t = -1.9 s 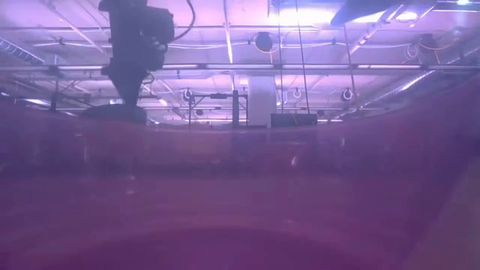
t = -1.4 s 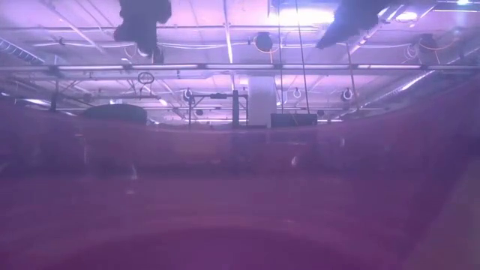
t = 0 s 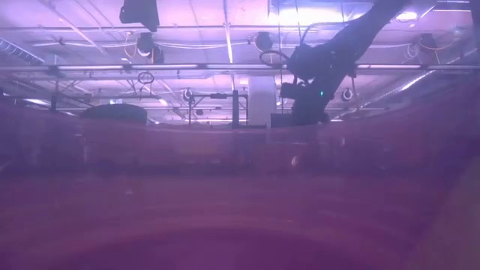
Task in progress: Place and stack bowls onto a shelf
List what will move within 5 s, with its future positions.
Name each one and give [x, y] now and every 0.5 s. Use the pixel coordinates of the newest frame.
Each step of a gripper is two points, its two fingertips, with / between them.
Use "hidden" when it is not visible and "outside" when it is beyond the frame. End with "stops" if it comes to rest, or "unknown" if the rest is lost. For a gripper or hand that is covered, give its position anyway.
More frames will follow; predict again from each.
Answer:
pink bowl: hidden hidden hidden [295, 100] [287, 62] [288, 54] [287, 51] [286, 48] [285, 45] [261, 58] [228, 62]
robot's left gripper: [155, 32]/[157, 26] [155, 32]/[157, 26] [154, 32]/[157, 26] [158, 32]/[160, 26] [201, 3]/outside [230, 28]/[219, 27] [246, 24]/[234, 24] [240, 22]/[227, 22] [244, 43]/[234, 42] [226, 48]/[225, 48] [207, 60]/[207, 60]
robot's right gripper: [288, 146]/[288, 145] [286, 158]/[285, 157] [292, 153]/[292, 153] [319, 86]/[318, 86] [320, 51]/[320, 51] [325, 41]/[325, 41] [326, 30]/[326, 30] [326, 30]/[326, 30] [324, 28]/[324, 28] [304, 18]/[298, 21] outside/[281, 0]

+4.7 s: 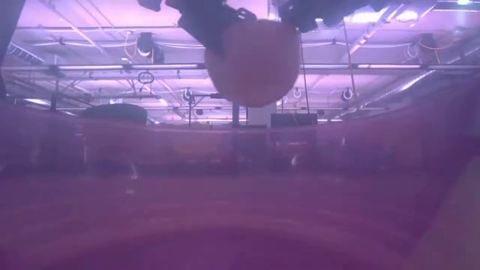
pink bowl: [252, 63] [211, 61] [171, 59] [135, 61] [124, 83] [121, 111] stops
robot's left gripper: [221, 56]/[221, 56] [199, 58]/[199, 58] [166, 44]/[166, 44] [147, 55]/[147, 55] [136, 81]/[136, 81] [134, 112]/[134, 112] [130, 107]/[132, 107] [140, 60]/[143, 58] [156, 20]/[158, 16] [157, 13]/[158, 8] [156, 9]/[158, 4]
robot's right gripper: [293, 18]/[284, 23] outside outside outside outside outside outside [309, 29]/[310, 29] [348, 85]/[352, 86] [354, 121]/[358, 123] [361, 146]/[365, 146]

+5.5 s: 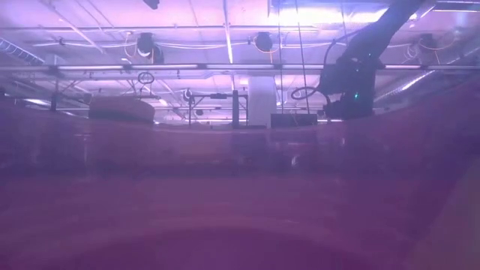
blue-gray bowl: hidden hidden hidden hidden [287, 111] [286, 72] [285, 34] [290, 27] [291, 27] [292, 24] [293, 21]
robot's left gripper: [155, 9]/[156, 4] [155, 9]/[156, 4] [155, 5]/outside [161, 5]/outside [183, 7]/[173, 1] [215, 24]/[204, 20] [211, 43]/[198, 40] [217, 19]/[205, 17] [234, 5]/[223, 3] [233, 1]/outside outside
robot's right gripper: [356, 156]/[359, 156] [353, 154]/[353, 154] [352, 145]/[351, 145] [321, 110]/[321, 110] [326, 107]/[325, 107] [342, 94]/[342, 94] [341, 29]/[341, 29] [346, 18]/[346, 18] [347, 19]/[347, 19] [346, 21]/[346, 21] [356, 16]/[356, 16]

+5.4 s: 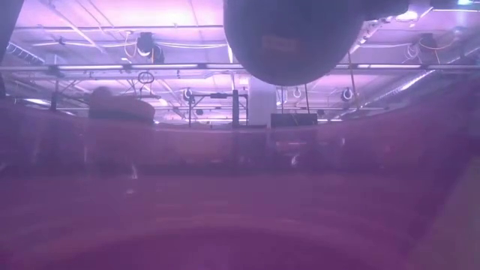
blue-gray bowl: [294, 19] [296, 20] [298, 20] [298, 16] [292, 29] [287, 32] [282, 36] [269, 50] [242, 70] [211, 93] [188, 83]
robot's left gripper: outside outside outside outside [233, 16]/[221, 12] [229, 18]/[217, 14] [221, 15]/[219, 14] [215, 24]/[214, 23] [191, 46]/[191, 46] [182, 66]/[181, 66] [160, 77]/[160, 77]
robot's right gripper: [351, 11]/[351, 11] [355, 15]/[355, 15] [367, 8]/[367, 8] [370, 5]/[370, 5] [343, 23]/[343, 23] [339, 23]/[339, 23] [340, 23]/[340, 23] [324, 22]/[315, 26] [291, 64]/[282, 66] [290, 77]/[283, 76] [304, 98]/[297, 97]

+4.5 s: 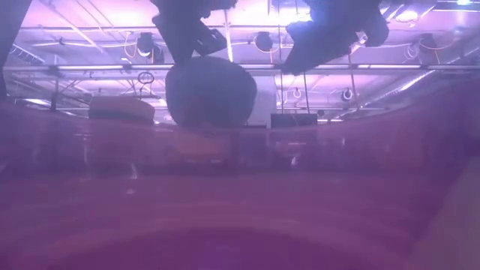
blue-gray bowl: [211, 93] [188, 83] [164, 73] [147, 66] [127, 79] [118, 97] [119, 103] stops
robot's left gripper: [182, 66]/[181, 66] [160, 77]/[160, 77] [164, 56]/[164, 56] [151, 42]/[151, 42] [135, 66]/[135, 66] [121, 90]/[122, 90] [123, 90]/[124, 89] [134, 49]/[135, 47] [135, 35]/[136, 32] [135, 32]/[135, 29] [135, 32]/[135, 29]
robot's right gripper: [290, 77]/[283, 76] [304, 98]/[297, 97] [301, 102]/[296, 100] [300, 103]/[295, 101] [300, 103]/[295, 101] [299, 102]/[294, 100] [299, 102]/[294, 100] [353, 58]/[342, 64] outside outside outside

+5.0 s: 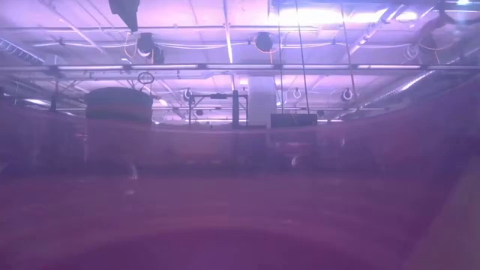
yellow bowl: hidden hidden hidden hidden hidden [367, 47] [309, 46] [252, 46] [239, 45] [239, 46] [243, 49]
robot's left gripper: [135, 32]/[135, 29] [135, 32]/[135, 29] [136, 32]/[136, 28] [136, 32]/[136, 28] [137, 32]/[136, 28] [138, 32]/[137, 29] [183, 13]/[185, 9] [204, 17]/[206, 13] [223, 4]/outside [229, 22]/[231, 20] [236, 2]/[239, 0]
robot's right gripper: outside outside outside outside outside [321, 64]/[321, 64] [268, 83]/[268, 83] [249, 61]/[249, 61] [248, 58]/[248, 58] [247, 54]/[247, 54] [252, 57]/[252, 57]

